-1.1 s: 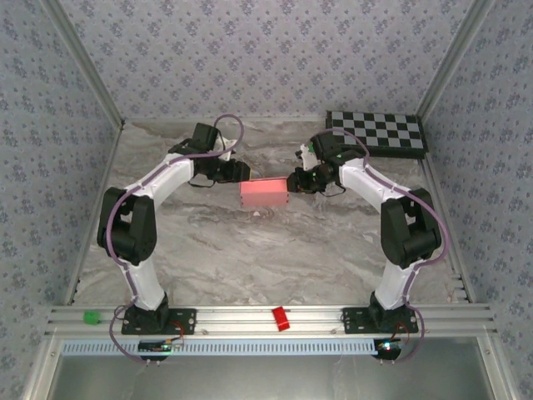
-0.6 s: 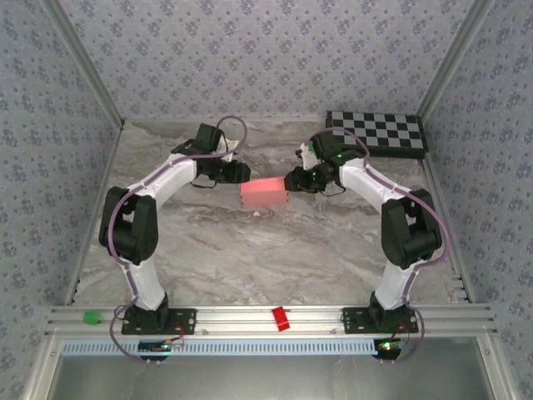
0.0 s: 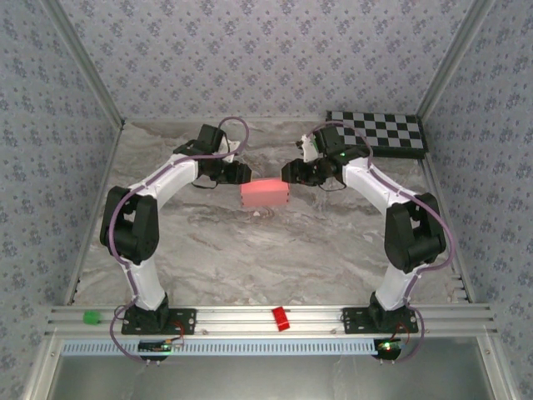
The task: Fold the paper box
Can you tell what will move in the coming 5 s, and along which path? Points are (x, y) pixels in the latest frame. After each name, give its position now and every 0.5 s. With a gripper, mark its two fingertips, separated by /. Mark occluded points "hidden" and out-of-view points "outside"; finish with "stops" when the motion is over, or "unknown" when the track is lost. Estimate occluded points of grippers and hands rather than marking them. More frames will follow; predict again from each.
pink paper box: (265, 192) (265, 192) (266, 193) (266, 193) (266, 193) (267, 192) (267, 192) (267, 192) (262, 187) (252, 182) (248, 184)
robot's left gripper: (241, 179)/(249, 179) (241, 179)/(249, 179) (241, 183)/(249, 183) (239, 183)/(248, 184) (232, 168)/(250, 173) (244, 161)/(258, 178) (261, 173)/(267, 194) (261, 180)/(265, 196) (261, 181)/(264, 190) (247, 175)/(250, 185) (244, 178)/(247, 188)
robot's right gripper: (283, 178)/(292, 179) (283, 179)/(292, 181) (286, 187)/(295, 189) (286, 187)/(294, 190) (285, 185)/(295, 187) (292, 175)/(304, 177) (312, 190)/(324, 194) (314, 188)/(326, 191) stops

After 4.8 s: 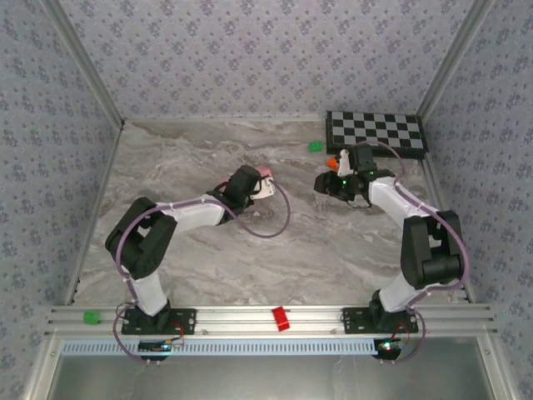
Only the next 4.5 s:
robot's left gripper: (244, 177)/(247, 187) (246, 179)/(249, 190) (247, 179)/(252, 200) (240, 166)/(254, 190) (187, 160)/(214, 168) (152, 193)/(181, 189) (140, 207)/(170, 202) (145, 193)/(174, 189) (151, 194)/(179, 191) (150, 192)/(178, 189)
robot's right gripper: (317, 187)/(328, 191) (317, 190)/(328, 194) (317, 192)/(328, 197) (318, 193)/(329, 198) (342, 190)/(356, 193) (366, 199)/(382, 201) (361, 196)/(377, 198) (357, 185)/(375, 186) (354, 195)/(378, 195) (354, 191)/(383, 192)

